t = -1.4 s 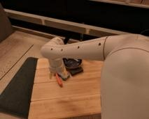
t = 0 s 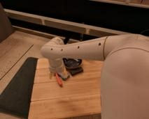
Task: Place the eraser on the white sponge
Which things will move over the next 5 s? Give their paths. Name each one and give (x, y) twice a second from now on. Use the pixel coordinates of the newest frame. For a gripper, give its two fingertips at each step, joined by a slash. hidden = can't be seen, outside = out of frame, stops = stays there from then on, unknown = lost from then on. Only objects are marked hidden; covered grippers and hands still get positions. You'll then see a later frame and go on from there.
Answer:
robot's right gripper: (52, 79)/(66, 77) (52, 79)/(66, 77) (54, 75)/(68, 73) (60, 67)/(74, 65) (68, 70)/(81, 68) (73, 70)/(85, 69) (73, 70)/(86, 69) (73, 66)/(85, 67) (72, 66)/(84, 68) (69, 71)/(80, 70) (68, 70)/(79, 69)

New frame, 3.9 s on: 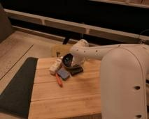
black eraser: (76, 71) (76, 71) (76, 71) (76, 71) (76, 71) (76, 71) (76, 71) (75, 72) (70, 72) (65, 74) (61, 75)
robot's right gripper: (72, 66)/(84, 68) (69, 70)/(81, 70) (67, 70)/(79, 69) (68, 71)/(79, 70) (69, 73)/(80, 73) (72, 74)/(79, 74) (73, 75)/(76, 74) (71, 76)/(74, 76) (68, 76)/(71, 75) (60, 76)/(63, 74) (57, 79)/(63, 75)

